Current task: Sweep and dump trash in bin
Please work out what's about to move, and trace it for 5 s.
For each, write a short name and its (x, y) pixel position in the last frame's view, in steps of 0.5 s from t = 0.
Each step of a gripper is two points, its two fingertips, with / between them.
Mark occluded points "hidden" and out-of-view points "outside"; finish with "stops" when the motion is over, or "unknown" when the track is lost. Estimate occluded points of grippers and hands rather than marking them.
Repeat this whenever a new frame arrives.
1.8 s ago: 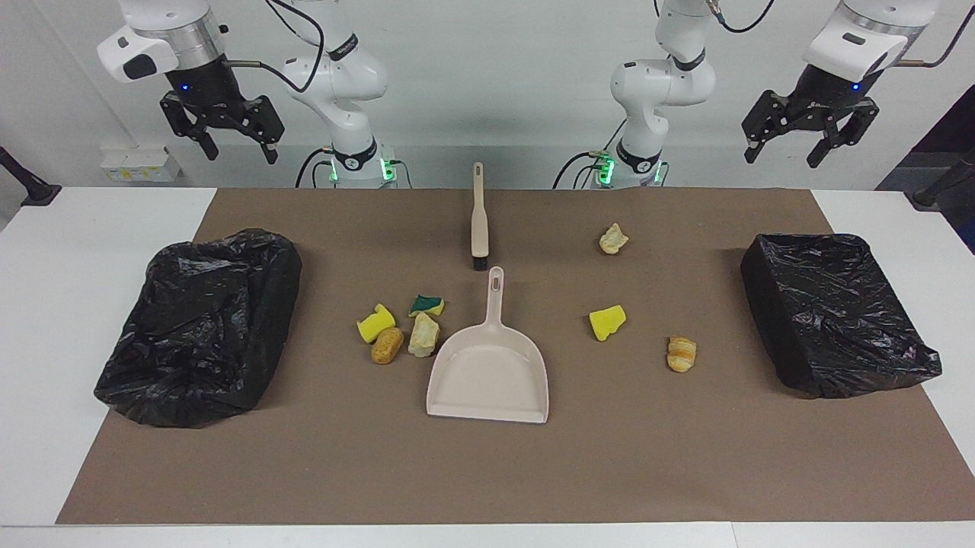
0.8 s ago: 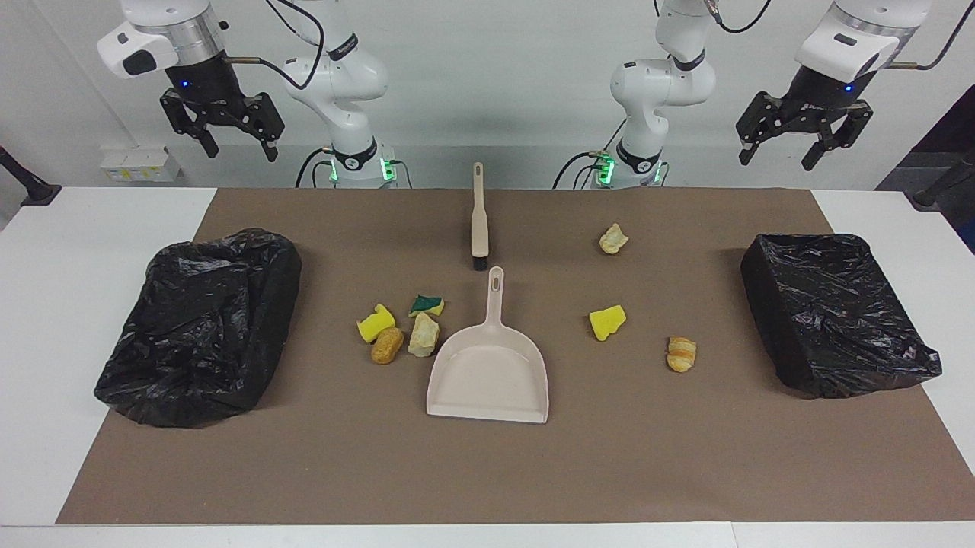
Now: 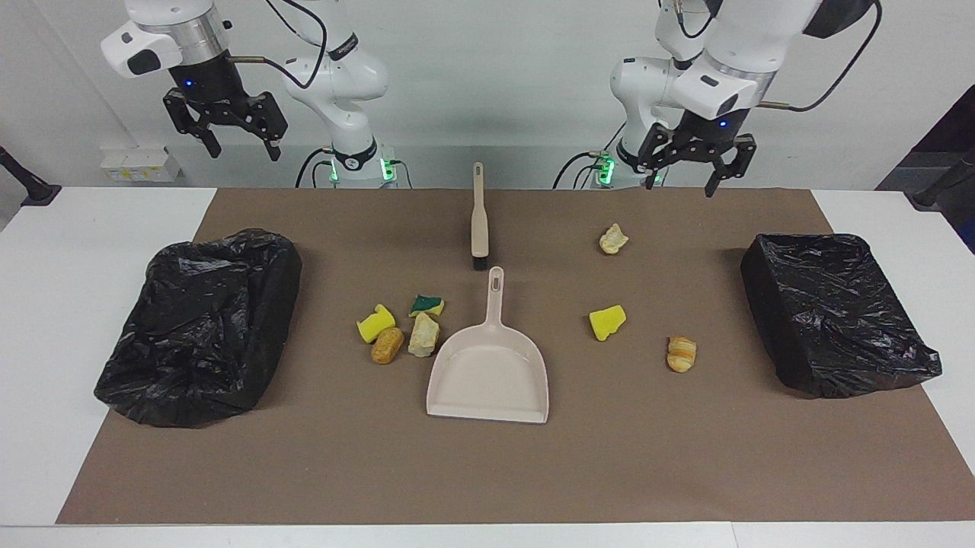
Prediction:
beige hand brush: (478, 219) (478, 219) (478, 219) (478, 219) (478, 219) (478, 221) (478, 224) (486, 223) (543, 245) (626, 284) (706, 331)
robot's left gripper: (654, 186)/(709, 193) (599, 197)/(650, 203) (555, 187)/(603, 192) (500, 172)/(541, 176) (464, 175)/(500, 181) (460, 186)/(492, 192) (466, 195)/(488, 199) (480, 196)/(490, 197) (532, 198)/(542, 198) (617, 249)/(628, 249) (695, 294)/(707, 296)
robot's right gripper: (219, 155)/(274, 158) (219, 155)/(274, 158) (219, 155)/(274, 158) (221, 155)/(275, 158) (221, 154)/(275, 157) (221, 154)/(275, 157) (221, 154)/(275, 157) (221, 154)/(275, 157) (225, 161)/(279, 164) (314, 243)/(365, 246) (420, 298)/(466, 304)

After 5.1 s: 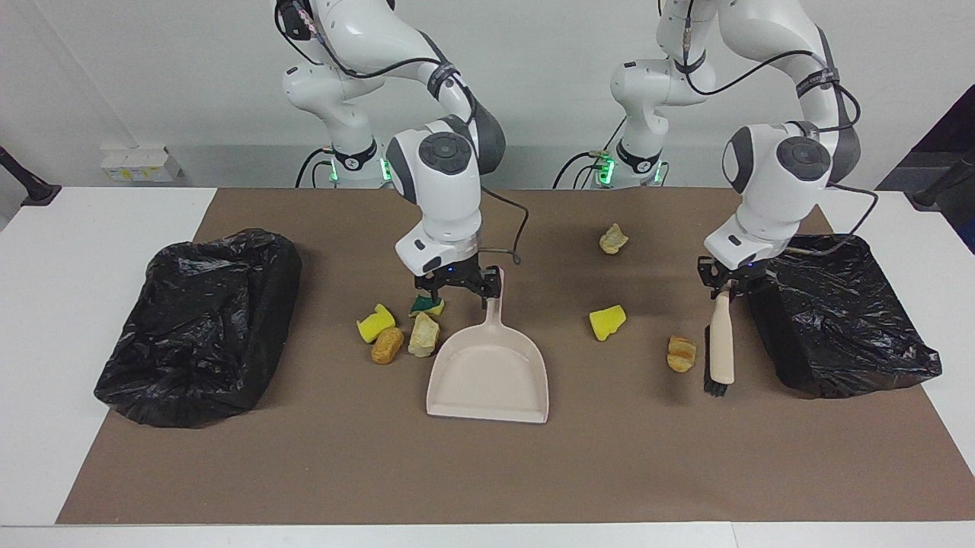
beige hand brush: (721, 336) (724, 338) (671, 325) (658, 303) (654, 271) (638, 240) (618, 214) (602, 205) (610, 236) (611, 259) (585, 261)
beige dustpan: (489, 365) (489, 365) (489, 365) (499, 363) (499, 343) (506, 315) (523, 286) stops
pale pastry piece: (612, 239) (612, 239) (612, 239) (612, 239) (612, 239) (612, 239) (612, 239) (612, 239) (622, 269) (613, 299) (578, 311)
yellow sponge wedge: (606, 321) (606, 321) (606, 321) (598, 319) (596, 318) (596, 318) (596, 318) (596, 318) (596, 318) (585, 324) (570, 338)
striped croissant piece: (681, 353) (678, 352) (648, 342) (627, 331) (622, 329) (622, 329) (622, 329) (622, 329) (622, 329) (617, 333) (614, 334)
robot's left gripper: (711, 296)/(724, 299) (730, 301)/(742, 305) (685, 292)/(696, 297) (666, 273)/(677, 278) (664, 228)/(676, 231) (620, 205)/(630, 203) (588, 193)/(595, 187) (569, 191)/(574, 184) (576, 227)/(582, 221) (586, 244)/(594, 240) (575, 238)/(585, 238)
robot's right gripper: (434, 300)/(479, 306) (471, 305)/(514, 309) (476, 303)/(506, 306) (488, 300)/(503, 300) (458, 288)/(473, 283) (451, 276)/(460, 266) (464, 262)/(470, 252) stops

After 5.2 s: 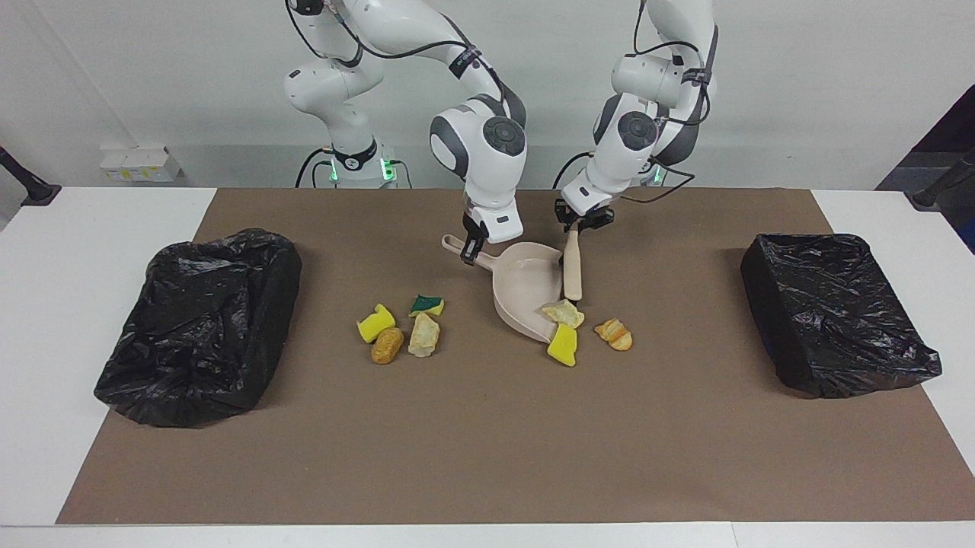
beige hand brush: (573, 259) (566, 252) (623, 281) (662, 327) (614, 322) (567, 291) (560, 272) (576, 259) (565, 243) (536, 222) (514, 212)
beige dustpan: (527, 285) (527, 285) (528, 285) (529, 287) (530, 289) (530, 289) (530, 289) (521, 281) (486, 260) (427, 245) (346, 239)
pale pastry piece: (564, 312) (566, 307) (565, 309) (565, 313) (563, 310) (534, 292) (513, 280) (504, 272) (469, 249) (410, 232) (334, 226)
yellow sponge wedge: (564, 344) (564, 344) (564, 344) (564, 344) (561, 341) (533, 321) (515, 307) (507, 300) (471, 279) (409, 264) (320, 257)
striped croissant piece: (614, 333) (614, 333) (614, 333) (611, 332) (595, 315) (558, 283) (541, 273) (534, 266) (503, 244) (448, 229) (376, 225)
robot's left gripper: (566, 231)/(575, 233) (555, 204)/(565, 208) (633, 243)/(644, 246) (678, 301)/(690, 305) (628, 296)/(639, 302) (578, 254)/(587, 260) (570, 237)/(580, 242) (577, 227)/(588, 228) (556, 214)/(567, 214) (515, 192)/(524, 191) (499, 186)/(508, 185)
robot's right gripper: (470, 264)/(475, 253) (471, 263)/(476, 253) (471, 263)/(477, 253) (473, 260)/(480, 251) (475, 259)/(482, 250) (475, 259)/(482, 250) (475, 259)/(482, 250) (471, 251)/(479, 242) (429, 222)/(438, 212) (360, 199)/(371, 189) (281, 186)/(295, 177)

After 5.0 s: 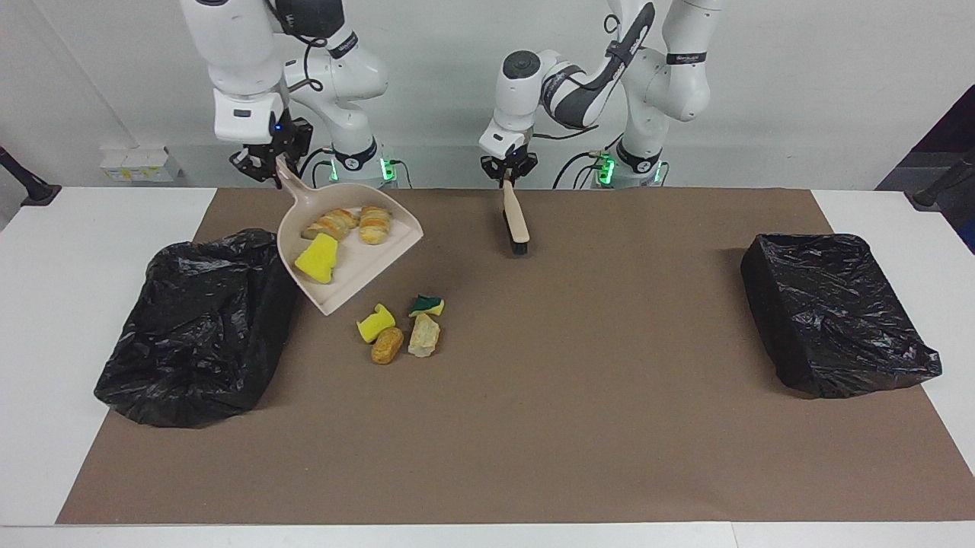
beige dustpan: (343, 239) (205, 246) (157, 262) (156, 262) (143, 248) (211, 260) (295, 282) (398, 329) (488, 368) (528, 380) (524, 384)
pale pastry piece: (331, 225) (198, 231) (174, 252) (259, 271) (259, 271) hidden hidden (259, 271) stops
yellow sponge wedge: (317, 257) (179, 265) (154, 289) (220, 313) (236, 309) hidden hidden (236, 309) stops
striped croissant piece: (373, 225) (245, 233) (206, 256) (228, 278) (235, 280) hidden hidden (235, 280) stops
robot's left gripper: (499, 186)/(508, 186) (496, 192)/(505, 191) (498, 191)/(508, 190) (490, 191)/(519, 189) (515, 199)/(555, 202) (587, 202)/(636, 206) (683, 170)/(740, 180) (726, 158)/(784, 166) (732, 153)/(792, 161) stops
robot's right gripper: (276, 186)/(291, 177) (117, 192)/(135, 183) (77, 210)/(93, 200) (71, 224)/(82, 211) (54, 209)/(65, 195) (117, 181)/(132, 172) (238, 212)/(255, 206) (376, 256)/(392, 254) (479, 298)/(495, 298) (517, 321)/(532, 321) (515, 320)/(530, 320)

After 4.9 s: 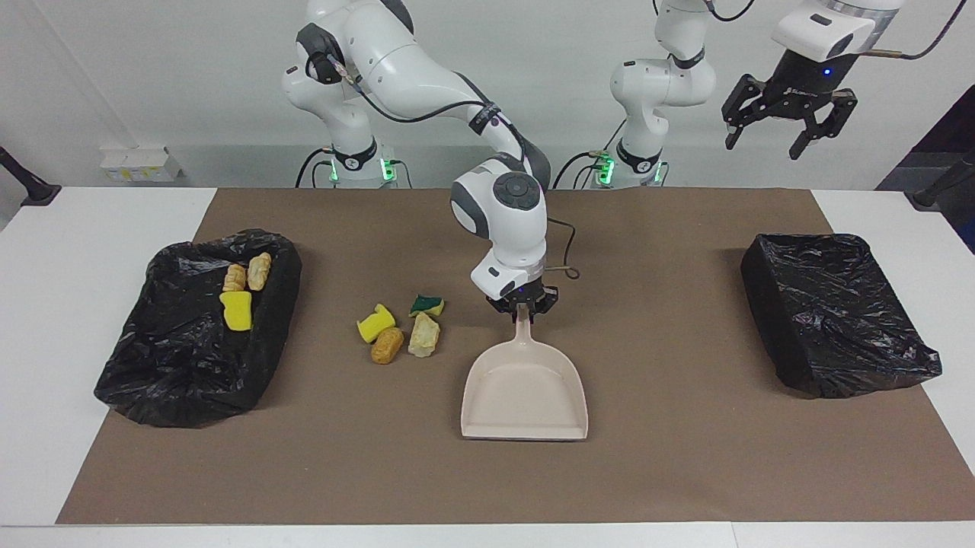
beige hand brush: hidden hidden (509, 215) (509, 215) (509, 215) (509, 215) (508, 215) (504, 215) (473, 215) (405, 237) (357, 286)
beige dustpan: (524, 384) (523, 384) (523, 384) (523, 384) (523, 384) (523, 384) (525, 376) (531, 356) (529, 348) (529, 327) (526, 309)
robot's left gripper: (733, 146)/(792, 155) (729, 154)/(790, 163) (664, 219)/(722, 233) (573, 284)/(626, 292) (512, 322)/(559, 328) (502, 321)/(538, 326) (514, 323)/(529, 324) (545, 287)/(560, 291) (567, 289)/(579, 298) (577, 285)/(586, 296) (576, 276)/(582, 288)
robot's right gripper: (516, 321)/(530, 321) (484, 316)/(524, 318) (473, 248)/(518, 250) (480, 189)/(519, 189) (482, 177)/(518, 175) (486, 183)/(520, 181) (493, 188)/(514, 187) (497, 189)/(506, 189) (467, 183)/(477, 183) (407, 199)/(418, 200) (345, 248)/(357, 249)

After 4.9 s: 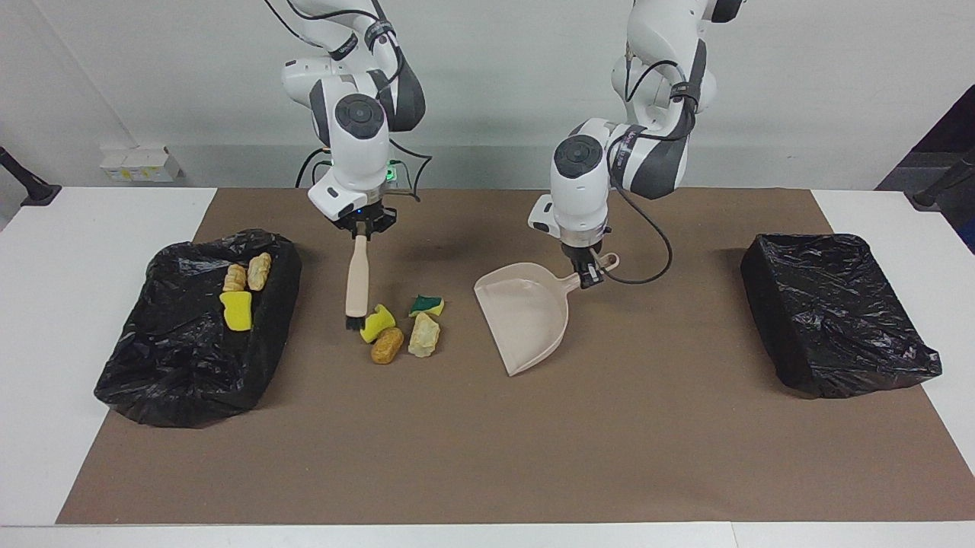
beige hand brush: (358, 277) (355, 313) (388, 315) (449, 297) (468, 276) (436, 278) (455, 299) (474, 293) (452, 267) (440, 238) (459, 224)
beige dustpan: (529, 311) (519, 304) (516, 300) (516, 300) (516, 300) (516, 300) (515, 301) (515, 301) (515, 301) (527, 308) (594, 305)
yellow sponge scrap: (375, 321) (376, 321) (410, 308) (470, 287) (499, 279) (498, 282) (497, 284) (497, 285) (497, 285) (506, 290) (571, 285)
green and yellow sponge piece: (427, 306) (427, 306) (443, 297) (485, 285) (506, 278) (507, 281) (506, 283) (506, 283) (506, 283) (516, 287) (580, 282)
brown bread roll: (387, 346) (387, 346) (416, 335) (474, 318) (509, 312) (515, 314) (515, 315) (516, 313) (516, 312) (528, 317) (597, 314)
pale bread chunk: (424, 335) (424, 335) (441, 334) (475, 342) (491, 347) (491, 347) (495, 348) (504, 342) (507, 339) (518, 347) (585, 346)
robot's left gripper: (579, 275)/(586, 287) (569, 274)/(574, 285) (567, 272)/(572, 283) (567, 272)/(572, 283) (567, 272)/(572, 283) (567, 273)/(572, 284) (566, 275)/(571, 285) (566, 275)/(571, 285) (566, 275)/(571, 285) (572, 276)/(578, 287) (653, 273)/(661, 284)
robot's right gripper: (358, 235)/(369, 236) (336, 275)/(348, 275) (364, 276)/(376, 275) (438, 256)/(448, 254) (467, 239)/(477, 236) (416, 232)/(427, 229) (417, 268)/(428, 265) (459, 254)/(470, 251) (435, 220)/(446, 217) (435, 187)/(446, 187) (458, 184)/(468, 184)

